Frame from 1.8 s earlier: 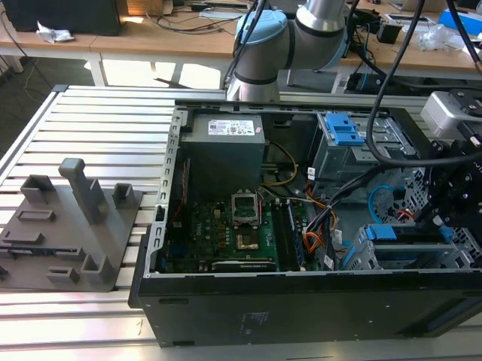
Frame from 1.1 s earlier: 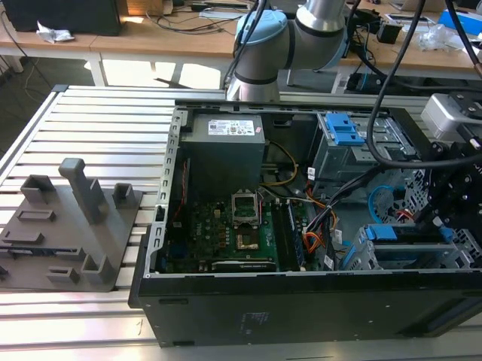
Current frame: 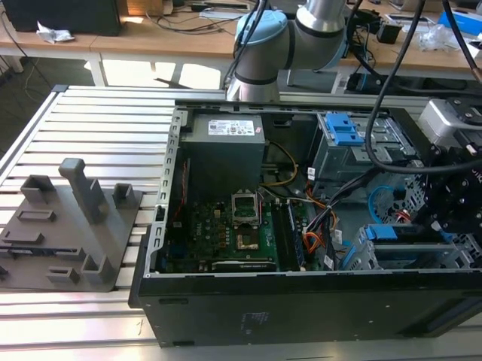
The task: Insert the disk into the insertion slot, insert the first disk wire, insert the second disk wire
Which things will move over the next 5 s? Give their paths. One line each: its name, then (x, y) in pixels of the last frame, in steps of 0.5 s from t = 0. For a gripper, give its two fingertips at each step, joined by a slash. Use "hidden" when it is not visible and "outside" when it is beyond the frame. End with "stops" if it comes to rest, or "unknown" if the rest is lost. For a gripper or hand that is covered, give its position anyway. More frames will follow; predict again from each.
gripper: (423, 222)/(426, 228) (425, 217)/(430, 227) (436, 204)/(442, 213) (458, 184)/(458, 185) (459, 184)/(459, 184) (459, 184)/(459, 184) (459, 184)/(459, 184) (453, 184)/(453, 184) (440, 184)/(440, 184) (430, 178)/(430, 178) (423, 168)/(423, 169)

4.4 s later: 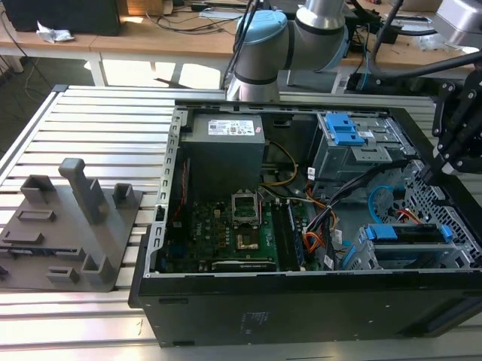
gripper: (432, 179)/(432, 180) (424, 171)/(425, 171) (417, 161)/(417, 161) (415, 160)/(415, 161) (415, 163)/(415, 163) (415, 164)/(415, 164) (415, 164)/(415, 165) (415, 164)/(415, 165) (411, 161)/(418, 168) (408, 157)/(422, 172) (408, 157)/(422, 172)

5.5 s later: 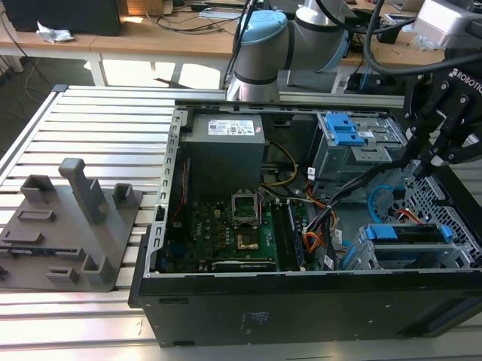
gripper: (408, 158)/(422, 173) (407, 160)/(421, 174) (406, 162)/(421, 176) (403, 168)/(418, 182) (399, 177)/(413, 191) (394, 183)/(408, 197) (392, 187)/(406, 201) (392, 188)/(405, 201) (397, 193)/(400, 196) (397, 194)/(401, 198) (405, 208)/(408, 212)

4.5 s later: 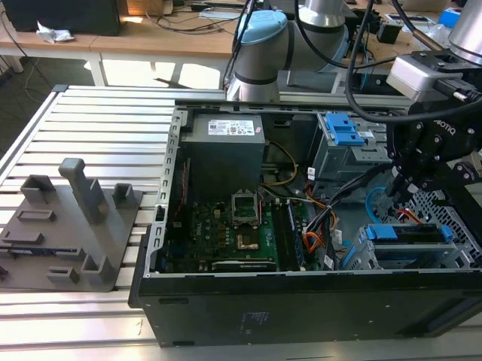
blue SATA data cable: (377, 199) (380, 204) (383, 208) (385, 212) (386, 213) (386, 211) (386, 211) stops
gripper: (397, 194)/(401, 198) (405, 208)/(408, 212) (412, 222)/(416, 226) (413, 226)/(417, 230) (410, 224)/(413, 229) (407, 221)/(410, 225) (408, 222)/(411, 226) (409, 222)/(412, 226) stops

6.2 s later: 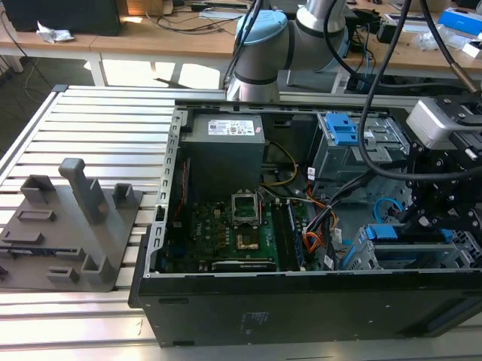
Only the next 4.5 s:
gripper: (410, 220)/(413, 224) (410, 221)/(412, 226) (410, 222)/(412, 226) (410, 222)/(412, 226) (408, 219)/(414, 228) (414, 213)/(419, 222) (418, 206)/(424, 215) (425, 205)/(426, 205) stops

